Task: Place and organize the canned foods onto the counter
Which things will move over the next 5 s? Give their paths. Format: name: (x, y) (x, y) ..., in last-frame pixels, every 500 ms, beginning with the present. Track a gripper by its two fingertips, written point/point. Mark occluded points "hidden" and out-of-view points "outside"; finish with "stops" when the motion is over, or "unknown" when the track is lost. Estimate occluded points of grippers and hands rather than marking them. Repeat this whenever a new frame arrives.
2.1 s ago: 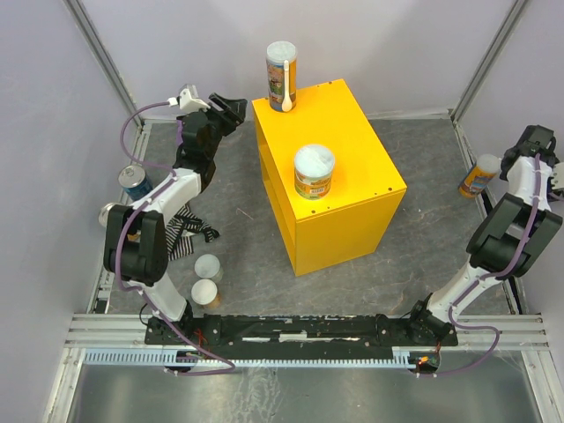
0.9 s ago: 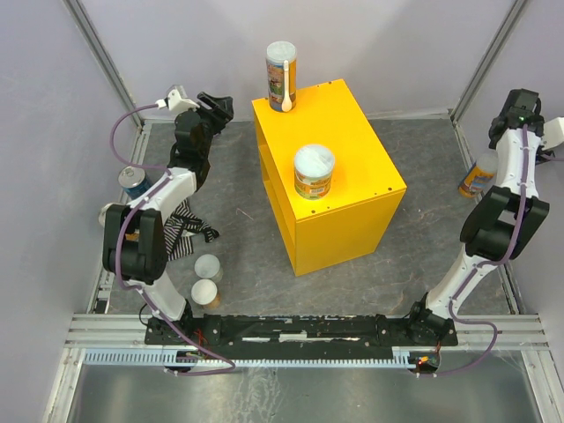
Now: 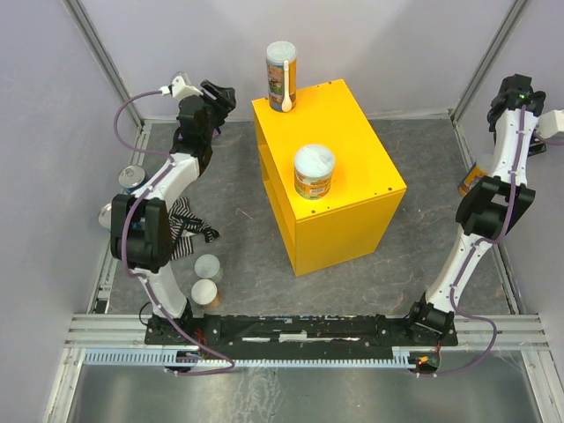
robot's left gripper: (218, 100)/(231, 90) (222, 95)/(235, 84) (226, 81)/(239, 70) (222, 81)/(235, 69) (222, 87)/(234, 75) (222, 86)/(235, 75) (219, 94)/(231, 83) (218, 93)/(230, 82) (217, 94)/(229, 83) (214, 95)/(226, 83) (211, 97)/(223, 86)
robot's right gripper: (510, 147)/(513, 165) (507, 144)/(513, 164) (484, 150)/(488, 161) (481, 150)/(485, 162) (475, 156)/(484, 179) (482, 161)/(489, 185) (481, 148)/(489, 163) (502, 153)/(502, 153) (508, 154)/(508, 154) (507, 152)/(507, 152) (500, 159)/(500, 159)

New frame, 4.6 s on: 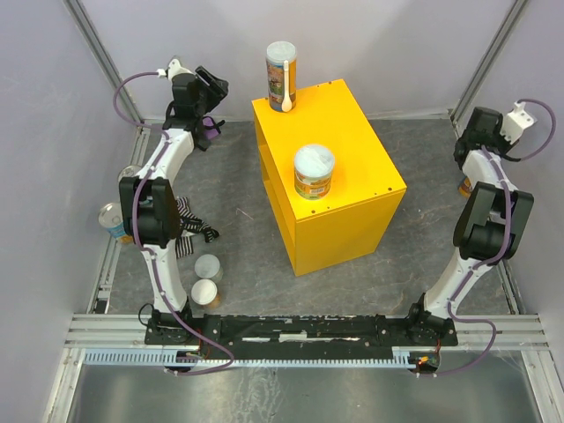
robot's left gripper: (213, 95)/(225, 83) (211, 96)/(223, 85) (212, 100)/(223, 89) (211, 102)/(222, 91) (202, 95)/(214, 84) (201, 96)/(213, 84) (199, 91)/(211, 80) (199, 89)/(211, 78) (203, 87)/(215, 76) (207, 89)/(219, 79) (209, 87)/(221, 77)
robot's right gripper: (502, 156)/(502, 156) (502, 156)/(502, 156) (504, 145)/(504, 145) (500, 145)/(500, 145) (506, 156)/(506, 156) (516, 161)/(524, 169) (513, 148)/(518, 160) (490, 153)/(493, 162) (482, 159)/(486, 171) (471, 166)/(477, 183) (471, 161)/(478, 181)

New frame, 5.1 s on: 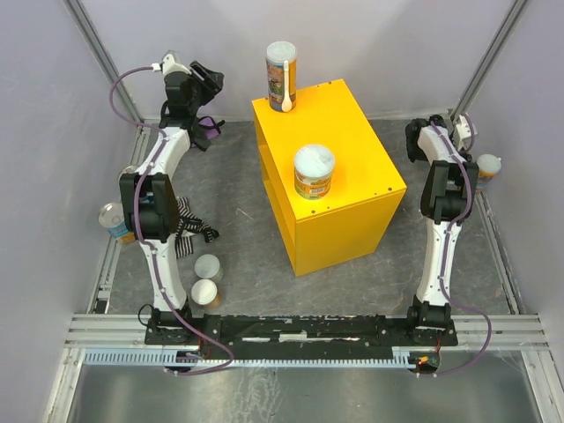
robot's left gripper: (210, 85)/(222, 76) (214, 89)/(226, 79) (213, 85)/(225, 76) (199, 76)/(211, 65) (200, 71)/(211, 58) (206, 85)/(219, 72) (202, 84)/(214, 70) (197, 82)/(210, 67) (204, 82)/(217, 67) (206, 85)/(220, 71) (192, 88)/(206, 74)
robot's right gripper: (471, 161)/(477, 180) (472, 157)/(478, 177) (469, 160)/(476, 179) (450, 147)/(463, 162) (446, 124)/(464, 135) (435, 113)/(457, 122) (443, 72)/(474, 88) (457, 99)/(485, 118) (493, 137)/(510, 160) (537, 134)/(561, 143) outside

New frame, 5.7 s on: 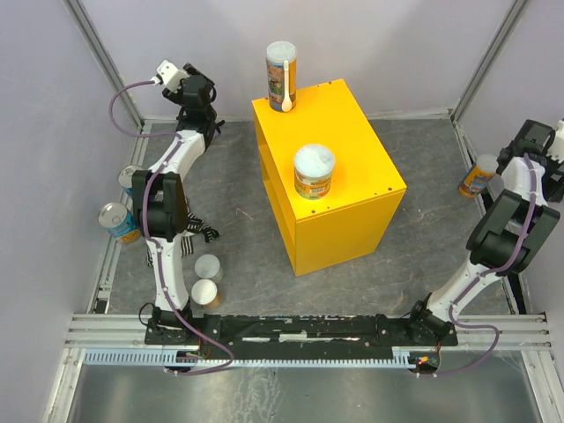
robot's left gripper: (183, 88)/(196, 74) (185, 93)/(198, 79) (184, 87)/(197, 72) (184, 86)/(197, 72) (184, 86)/(198, 71) (184, 83)/(197, 68) (185, 77)/(199, 63) (189, 75)/(202, 62) (193, 79)/(205, 66) stops
robot's right gripper: (535, 183)/(561, 200) (528, 174)/(547, 196) (528, 173)/(528, 173) (477, 161)/(498, 183) (476, 143)/(505, 161) (490, 125)/(508, 148) (481, 122)/(490, 146) (475, 139)/(483, 162) (476, 130)/(489, 144) (501, 143)/(516, 151) (491, 145)/(509, 152)

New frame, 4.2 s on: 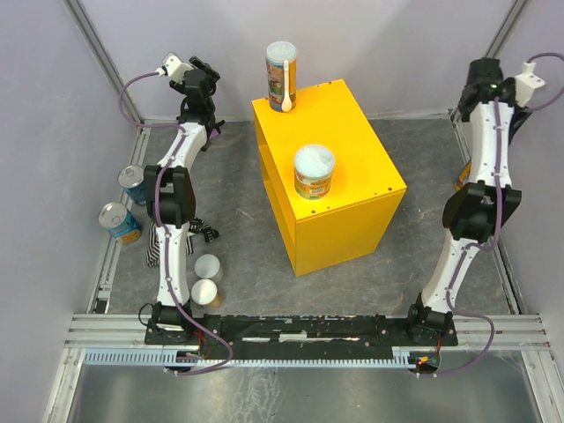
robot's left gripper: (193, 79)/(206, 65) (194, 79)/(207, 65) (196, 80)/(208, 67) (201, 84)/(213, 72) (201, 81)/(213, 69) (206, 89)/(218, 77) (207, 87)/(219, 75) (211, 83)/(221, 71) (220, 85)/(231, 74) (223, 91)/(234, 80) (223, 93)/(234, 82)
robot's right gripper: (496, 135)/(509, 145) (491, 146)/(508, 153) (491, 144)/(510, 152) (477, 154)/(506, 162) (469, 155)/(496, 164) (466, 156)/(490, 165) (463, 156)/(491, 169) (438, 148)/(462, 163) (425, 133)/(437, 138) (443, 147)/(445, 148) (472, 149)/(472, 149)

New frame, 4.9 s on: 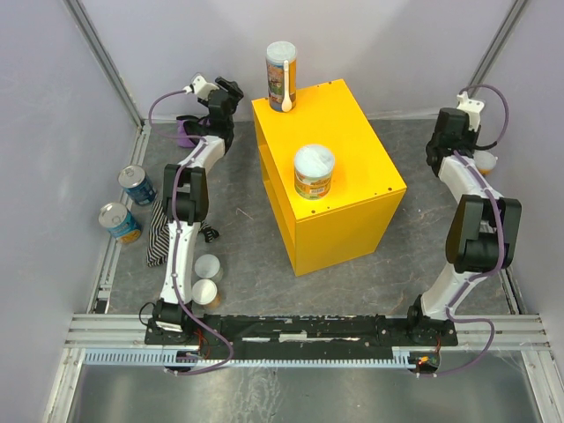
robot's left gripper: (223, 94)/(234, 83) (222, 89)/(233, 78) (220, 88)/(231, 77) (219, 82)/(230, 71) (219, 86)/(230, 74) (219, 88)/(230, 76) (219, 88)/(230, 76) (217, 83)/(229, 72) (217, 85)/(229, 74) stops
robot's right gripper: (474, 151)/(474, 151) (471, 151)/(471, 151) (488, 152)/(488, 152) (527, 175)/(540, 179) (497, 162)/(531, 171) (471, 147)/(502, 158) (460, 151)/(484, 167) (459, 147)/(475, 164) (468, 149)/(479, 168) (471, 153)/(480, 171) (475, 152)/(483, 171)

